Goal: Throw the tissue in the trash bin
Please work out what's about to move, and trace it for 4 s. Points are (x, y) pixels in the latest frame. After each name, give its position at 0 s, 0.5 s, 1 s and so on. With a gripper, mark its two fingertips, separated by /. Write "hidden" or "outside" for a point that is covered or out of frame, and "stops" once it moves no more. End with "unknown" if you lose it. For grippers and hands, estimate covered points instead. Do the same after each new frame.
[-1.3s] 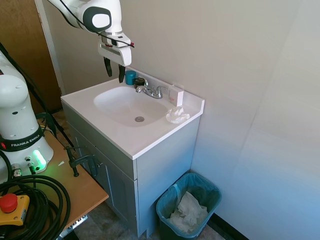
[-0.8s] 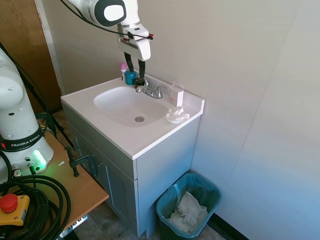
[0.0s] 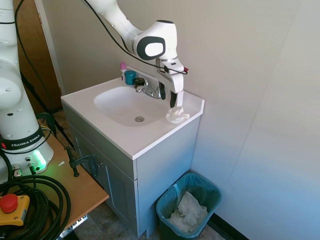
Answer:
crumpled white tissue: (177, 116) (177, 116) (177, 116) (176, 116) (174, 116) (178, 112) (189, 122) (192, 146) (190, 169)
robot gripper with black fingers: (163, 100)/(172, 107) (170, 107)/(177, 116) (169, 110)/(176, 118) (169, 111)/(174, 118) (170, 112)/(172, 117) (175, 107)/(176, 110) (186, 115)/(187, 117) (191, 139)/(191, 141) (189, 142)/(190, 146)

